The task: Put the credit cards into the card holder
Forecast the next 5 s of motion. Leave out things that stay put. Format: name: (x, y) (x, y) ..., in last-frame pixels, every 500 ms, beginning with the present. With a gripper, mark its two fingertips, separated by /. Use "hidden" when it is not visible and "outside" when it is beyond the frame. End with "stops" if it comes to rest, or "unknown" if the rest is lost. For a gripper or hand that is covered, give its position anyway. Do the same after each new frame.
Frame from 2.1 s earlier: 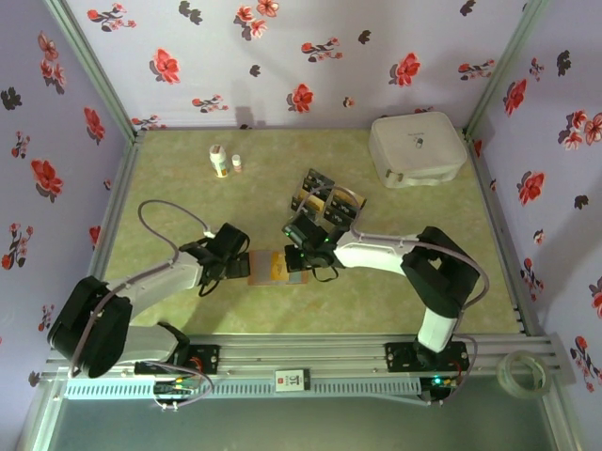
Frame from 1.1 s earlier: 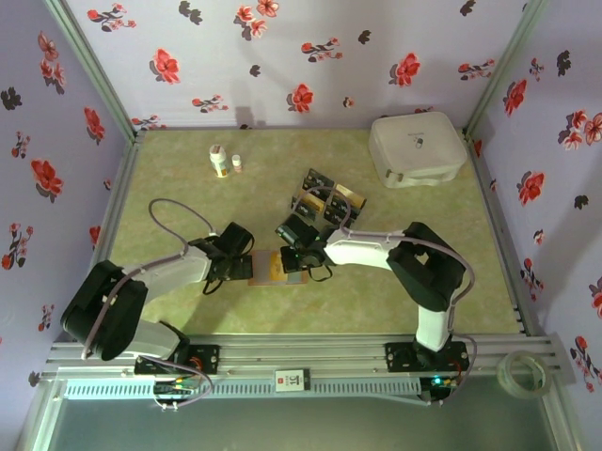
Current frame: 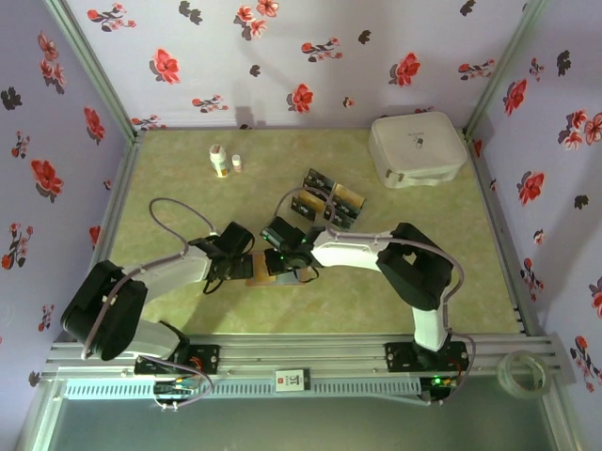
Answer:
tan card holder with clear sleeves: (275, 268) (280, 268) (288, 266) (289, 266) (288, 266) stops
gold credit card: (264, 268) (269, 268) (278, 267) (278, 267) (274, 266) (270, 266) stops
robot's right gripper: (274, 264)/(275, 264) (294, 269)/(295, 269) (299, 263)/(299, 263) (291, 265)/(291, 265) (287, 267)/(287, 267) (280, 267)/(280, 267) (286, 255)/(286, 255) (283, 253)/(283, 253) (283, 256)/(283, 256) (278, 256)/(278, 256) (293, 239)/(298, 238)

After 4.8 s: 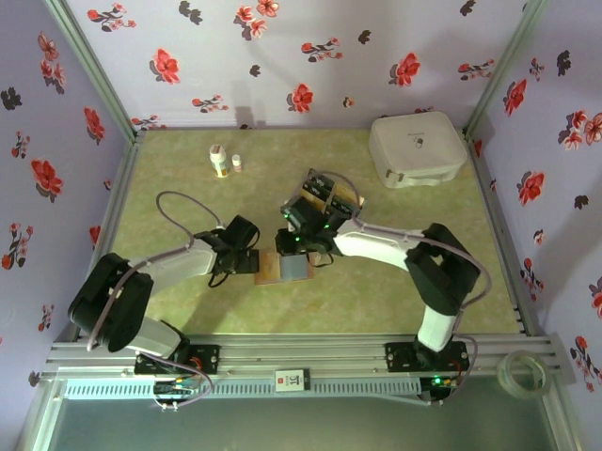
robot's left gripper: (216, 263)/(249, 262) (222, 259)/(255, 257) (237, 264)/(270, 264) (244, 263)/(277, 264) (252, 263)/(284, 264) (252, 269)/(284, 271) (252, 269)/(284, 270) (251, 269)/(283, 270) (251, 269)/(283, 270) (245, 264)/(278, 266) (209, 254)/(243, 248)
robot's right gripper: (281, 245)/(285, 245) (303, 249)/(303, 249) (299, 253)/(300, 253) (294, 254)/(294, 254) (292, 254)/(292, 254) (292, 254)/(292, 254) (291, 247)/(300, 248) (293, 253)/(303, 254) (291, 253)/(301, 254) (287, 250)/(296, 252) (259, 254)/(271, 255)

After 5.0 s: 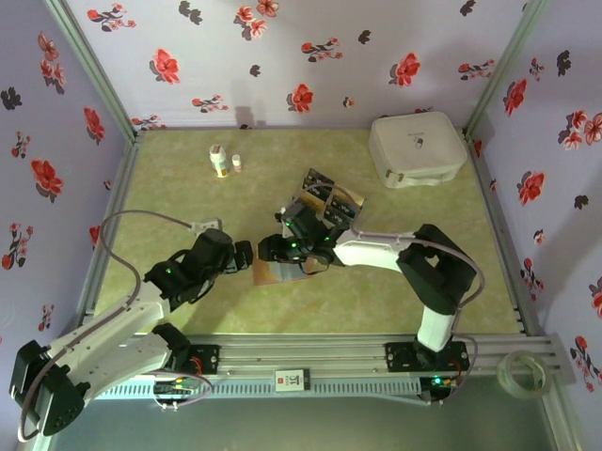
black credit card: (304, 208) (304, 208) hidden (304, 208) (304, 208) (304, 208) (304, 208) (303, 207) (300, 205) (295, 195) (293, 223)
robot's left gripper: (210, 253)/(244, 246) (207, 261)/(240, 256) (212, 265)/(245, 261) (214, 265)/(247, 261) (214, 265)/(247, 260) (215, 265)/(247, 260) (214, 266)/(246, 261) (214, 267)/(246, 262) (214, 268)/(246, 262) (213, 268)/(245, 262) (213, 262)/(246, 258)
robot's right gripper: (260, 253)/(272, 254) (252, 258)/(264, 259) (282, 216)/(296, 216) (310, 204)/(320, 200) (304, 202)/(312, 198) (305, 205)/(312, 202) (305, 206)/(309, 204) (305, 207)/(308, 205) (306, 207)/(306, 207) (299, 195)/(299, 195) (299, 221)/(299, 221)

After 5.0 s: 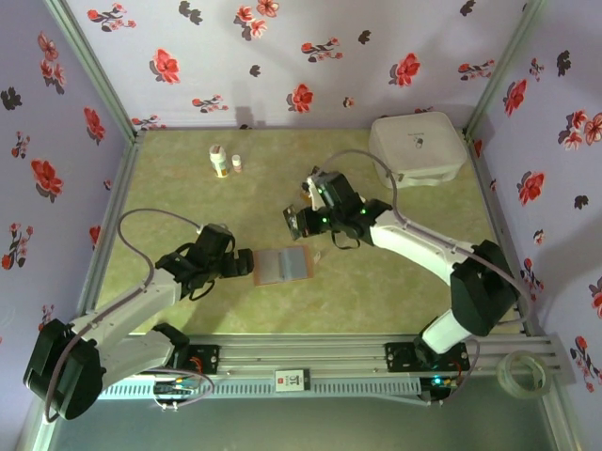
black credit card: (293, 223) (288, 237) (287, 247) (289, 251) (289, 252) (288, 253) (287, 253) (285, 253) (285, 255) stops
robot's left gripper: (213, 262)/(246, 258) (220, 265)/(253, 263) (228, 269)/(261, 270) (230, 266)/(263, 268) (227, 268)/(260, 270) stops
robot's right gripper: (299, 221)/(299, 221) (297, 240)/(297, 240) (293, 247)/(293, 247) (295, 251)/(295, 251) (295, 251)/(295, 251) (294, 251)/(294, 251) (292, 252)/(292, 252) (291, 252)/(291, 252) (292, 255)/(292, 255) (292, 257)/(292, 257) (291, 260)/(291, 260)

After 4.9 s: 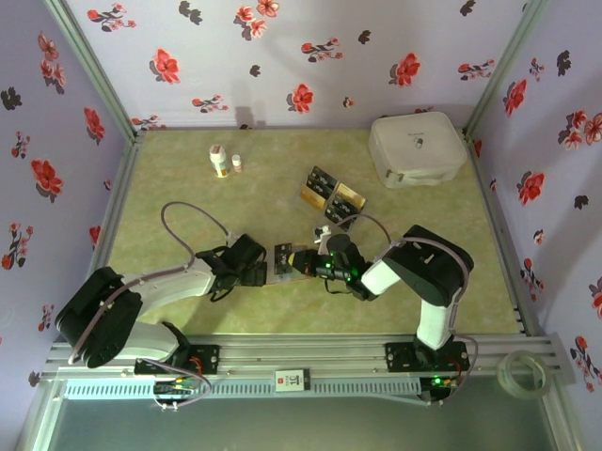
black credit card: (284, 258) (285, 261) (285, 263) (283, 263) (282, 264) (281, 264) (283, 264) (284, 264) (283, 264) (280, 265) (274, 267)
robot's left gripper: (225, 269)/(258, 270) (225, 269)/(258, 270) (225, 269)/(258, 270) (225, 269)/(258, 270) (224, 269)/(257, 270) (213, 266)/(246, 264) (207, 273)/(241, 269) (209, 275)/(242, 272) (212, 272)/(245, 270) stops

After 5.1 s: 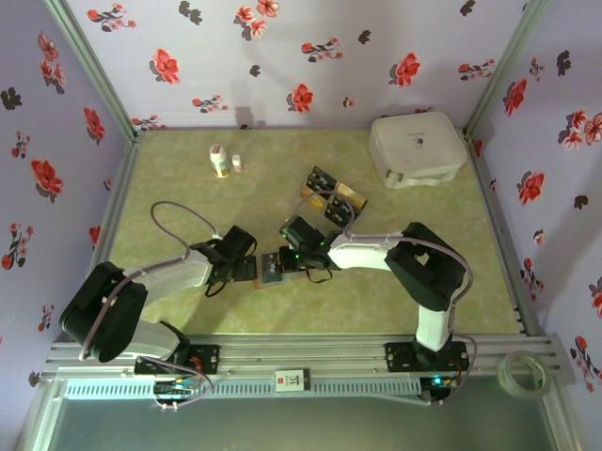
robot's right gripper: (284, 262)/(284, 262) (289, 259)/(290, 259) (303, 259)/(303, 259) (293, 252)/(294, 252) (287, 254)/(287, 254) (280, 256)/(280, 256) (280, 252)/(280, 252) (286, 260)/(286, 260) (285, 265)/(285, 265) (280, 266)/(280, 266) (278, 266)/(280, 265)

